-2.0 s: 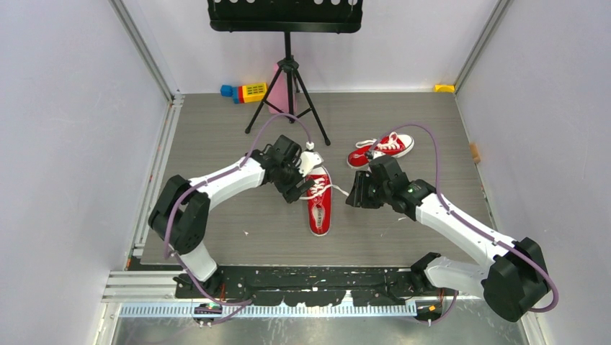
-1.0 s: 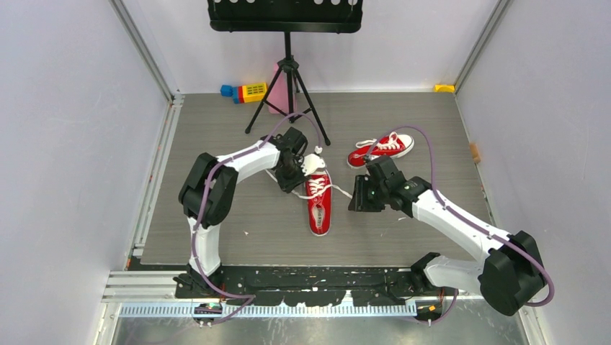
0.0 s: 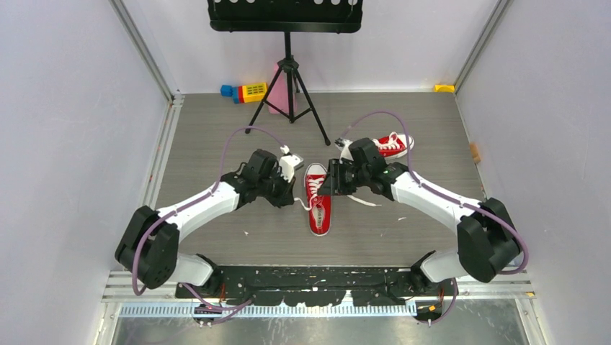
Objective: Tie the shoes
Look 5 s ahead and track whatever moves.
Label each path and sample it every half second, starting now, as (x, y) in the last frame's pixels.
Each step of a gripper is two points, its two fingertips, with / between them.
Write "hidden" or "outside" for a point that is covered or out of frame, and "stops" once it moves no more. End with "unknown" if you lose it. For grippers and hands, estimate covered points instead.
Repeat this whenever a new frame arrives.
robot's left gripper: (293, 201)/(293, 201) (288, 189)/(289, 189) (280, 181)/(281, 182) (281, 182)/(281, 182) (286, 193)/(286, 193) (282, 194)/(295, 199) (278, 172)/(297, 182) (300, 169)/(315, 183) (307, 171)/(320, 186) (297, 174)/(311, 190) (305, 173)/(317, 187)
robot's right gripper: (318, 193)/(324, 193) (299, 187)/(306, 187) (289, 188)/(297, 186) (293, 189)/(294, 188) (299, 183)/(299, 183) (308, 184)/(308, 184) (307, 185)/(307, 185) (307, 187)/(307, 187) (313, 190)/(313, 190) (308, 181)/(308, 181) (306, 181)/(306, 181)

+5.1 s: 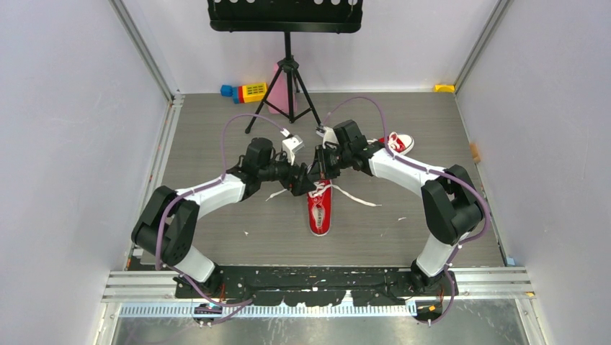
robot's left gripper: (304, 173)/(316, 187) (308, 180)/(315, 189) (311, 186)/(313, 188) (312, 187)/(314, 189) (316, 190)/(316, 190) (314, 192)/(315, 192) (314, 189)/(315, 189) stops
robot's right gripper: (306, 181)/(306, 181) (307, 181)/(307, 181) (309, 180)/(309, 180) (314, 181)/(314, 181) (320, 183)/(320, 183) (331, 180)/(337, 181) (338, 182)/(347, 193) (335, 182)/(339, 190) (349, 178)/(349, 178) (353, 179)/(353, 179) (332, 182)/(332, 182)

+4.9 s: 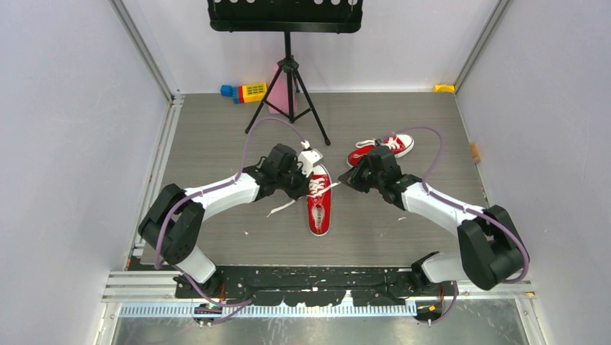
robot's right gripper: (340, 179)/(340, 179) (328, 177)/(328, 177) (325, 174)/(325, 174) (321, 177)/(321, 177) (316, 173)/(316, 173) (317, 177)/(318, 178) (324, 175)/(324, 175) (318, 167)/(319, 168) (317, 171)/(318, 171) (318, 181)/(320, 182) (321, 191)/(324, 192)

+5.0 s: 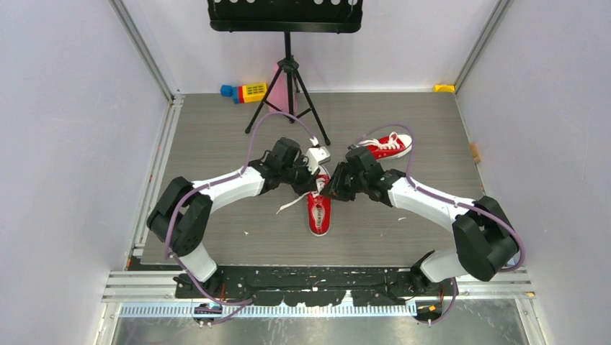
robot's left gripper: (317, 187)/(317, 188) (316, 188)/(316, 188) (317, 187)/(317, 187) (316, 188)/(316, 189) (315, 189)/(315, 189) (315, 190)/(316, 190) (316, 189)/(316, 190) (315, 189)/(315, 189) (315, 188)/(315, 189) (313, 187)/(316, 192) (302, 184)/(311, 192)
robot's right gripper: (321, 194)/(324, 195) (322, 200)/(328, 203) (325, 182)/(338, 183) (317, 183)/(327, 182) (313, 181)/(320, 180) (314, 183)/(319, 182) stops

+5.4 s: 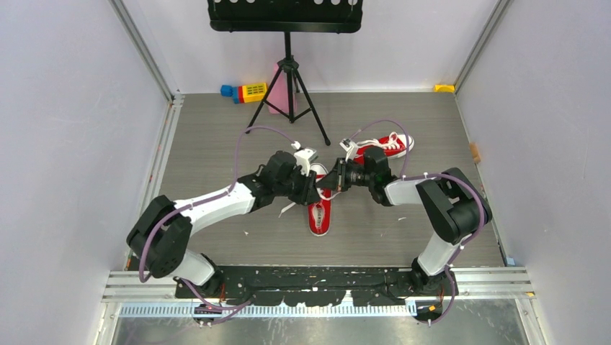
robot's left gripper: (315, 196)/(320, 198) (317, 191)/(323, 193) (316, 190)/(317, 191) (314, 190)/(316, 190) (315, 190)/(317, 190) (316, 187)/(318, 187) (321, 185)/(322, 185) (314, 186)/(317, 187) stops

